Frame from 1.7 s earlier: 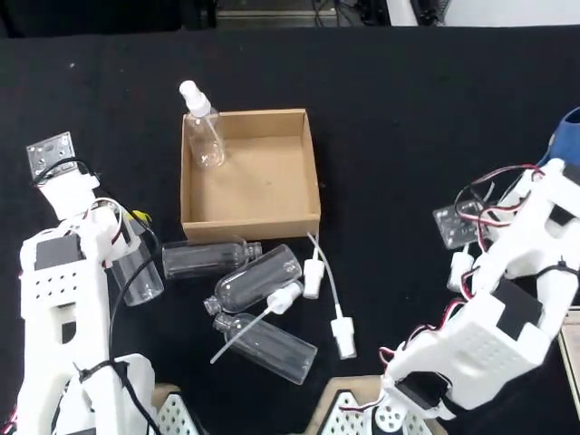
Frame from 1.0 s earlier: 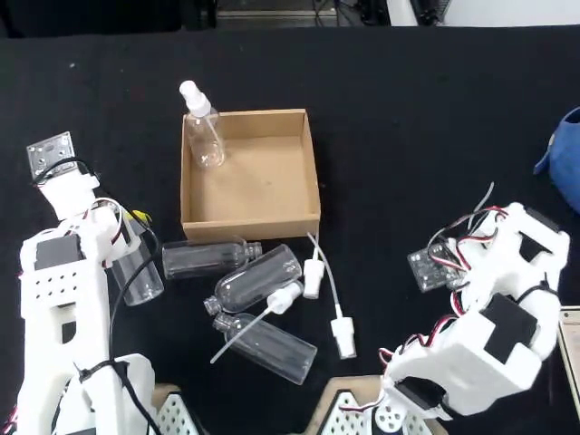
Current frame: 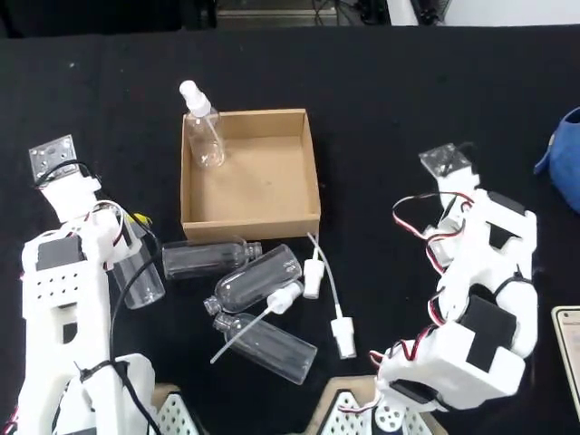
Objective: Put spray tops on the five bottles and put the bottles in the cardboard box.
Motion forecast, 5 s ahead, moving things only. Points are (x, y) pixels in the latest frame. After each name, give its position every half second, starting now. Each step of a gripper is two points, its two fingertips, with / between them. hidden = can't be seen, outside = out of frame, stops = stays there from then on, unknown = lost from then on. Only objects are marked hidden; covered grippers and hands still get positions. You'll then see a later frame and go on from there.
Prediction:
clear plastic bottle: (133, 263) (135, 254) (136, 245) (147, 232) (172, 211) (195, 197) (209, 205) (224, 214) (225, 217) stops
white spray top: hidden hidden hidden hidden hidden (317, 71) (273, 85) (229, 99) (214, 104) (205, 107) (209, 129)
left gripper: (110, 240)/(151, 223) (112, 229)/(155, 215) (114, 217)/(159, 206) (125, 201)/(173, 195) (149, 179)/(201, 180) (171, 162)/(227, 171) (190, 170)/(242, 186) (208, 178)/(257, 200) (211, 181)/(259, 203) stops
right gripper: (458, 249)/(477, 241) (452, 218)/(473, 212) (447, 186)/(469, 183) (417, 147)/(445, 145) (351, 94)/(391, 91) (288, 57)/(338, 52) (245, 77)/(291, 64) (201, 97)/(244, 77) (187, 105)/(226, 83) (180, 108)/(216, 87) (183, 123)/(218, 97)

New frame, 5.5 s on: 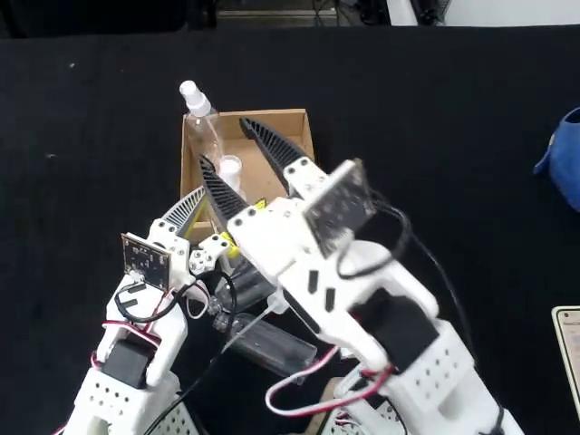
clear plastic bottle: (224, 220) (222, 205) (191, 184) (189, 150) (197, 150) (206, 157) (205, 159) (204, 160) (203, 161) stops
white spray top: (231, 179) (216, 174) (176, 161) (176, 120) (188, 119) (198, 129) stops
left gripper: (207, 185)/(264, 199) (200, 171)/(256, 188) (159, 152)/(223, 158) (161, 117)/(219, 122) (173, 118)/(224, 124) (182, 127)/(231, 131) (183, 130)/(229, 134) (182, 130)/(227, 135) (181, 130)/(226, 135) stops
right gripper: (199, 155)/(241, 119) (344, 161)/(395, 147) (353, 194)/(374, 191) (355, 200)/(368, 199) stops

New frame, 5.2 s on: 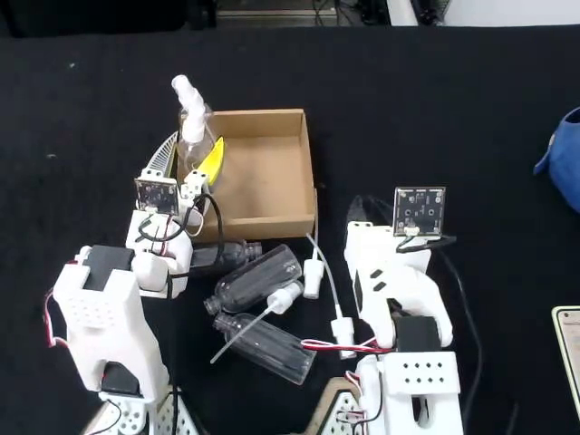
left gripper: (178, 130)/(222, 137) (178, 130)/(222, 137) (173, 130)/(230, 140) (171, 128)/(229, 137) (164, 130)/(225, 140) (157, 144)/(206, 149) (143, 151)/(177, 151) (129, 167)/(153, 167) (120, 194)/(128, 192) (129, 223)/(146, 219) (138, 252)/(163, 247)

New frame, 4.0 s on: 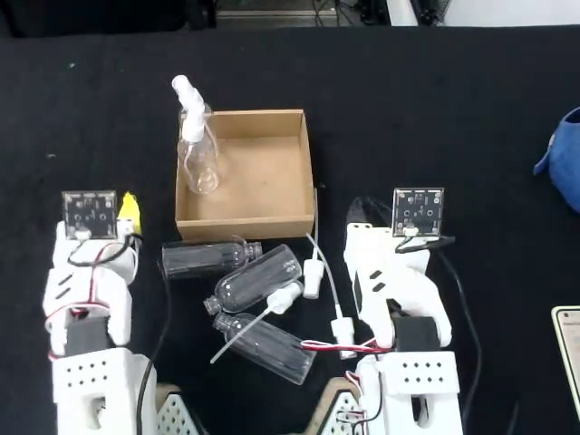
clear plastic bottle: (208, 258) (210, 263) (212, 269) (213, 274) (211, 278) (211, 278) (210, 277) (194, 281) (136, 286) (72, 296) (53, 305)
clear plastic bottle: (256, 280) (257, 281) (257, 283) (259, 284) (259, 285) (259, 285) (260, 285) (260, 289) (260, 296) stops
clear plastic bottle: (267, 347) (269, 349) (270, 350) (272, 353) (276, 355) (276, 355) (276, 355) (281, 358) (287, 362) stops
white spray top: (271, 309) (272, 311) (273, 312) (274, 314) (275, 315) (275, 315) (275, 315) (279, 318) (284, 321) stops
left gripper: (120, 194)/(128, 192) (129, 223)/(146, 219) (138, 252)/(163, 247) (147, 277)/(181, 275) (162, 279)/(199, 300) (176, 275)/(212, 306) (178, 275)/(210, 305) (161, 281)/(188, 310) (97, 290)/(121, 319) (35, 303)/(61, 331) (28, 305)/(63, 334)

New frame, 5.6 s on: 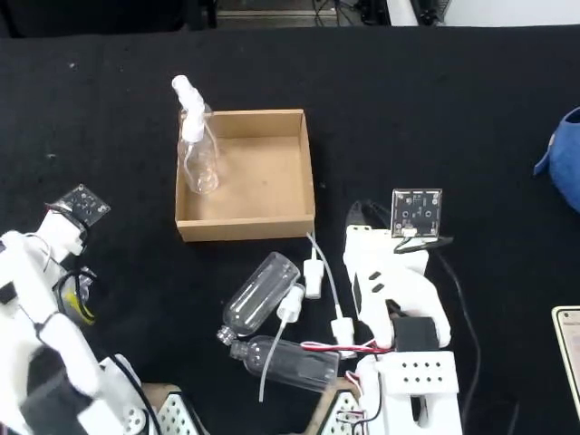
clear plastic bottle: (54, 305) hidden hidden hidden hidden hidden hidden hidden (69, 277) (85, 257) (92, 262)
left gripper: (47, 292)/(93, 323) (39, 299)/(83, 320) (31, 306)/(73, 317) (23, 313)/(63, 314) (31, 309)/(74, 303) (33, 308)/(76, 301) (38, 295)/(82, 286) (44, 278)/(90, 266) (51, 261)/(98, 247) (63, 238)/(105, 221) (69, 241)/(110, 224)
right gripper: (355, 201)/(367, 200) (356, 202)/(368, 201) (356, 204)/(368, 202) (357, 205)/(369, 203) (338, 216)/(360, 209) (264, 250)/(290, 220) (282, 253)/(309, 224) (324, 248)/(354, 227) (367, 243)/(399, 230) (337, 297)/(369, 283) (331, 333)/(360, 323)

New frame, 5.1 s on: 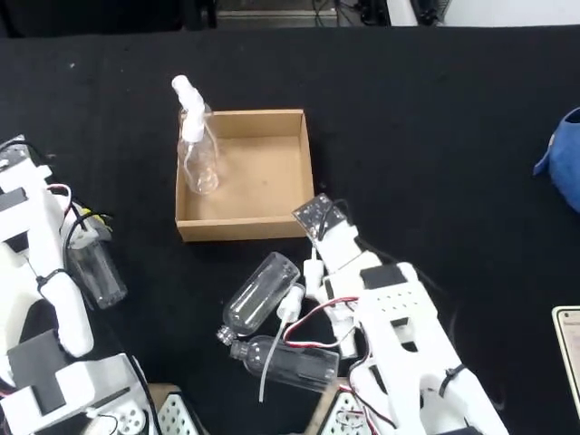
white spray top: (339, 316) (364, 300) (390, 284) (403, 277) (417, 270) hidden hidden hidden (481, 268) (484, 277) (485, 279)
right gripper: (332, 339)/(359, 330) (363, 325)/(387, 314) (395, 311)/(416, 298) (408, 304)/(429, 292) (421, 297)/(441, 286) (445, 287)/(466, 289) (463, 283)/(485, 287) (471, 290)/(485, 276) (466, 299)/(470, 273) (460, 294)/(462, 272) (459, 291)/(462, 269)

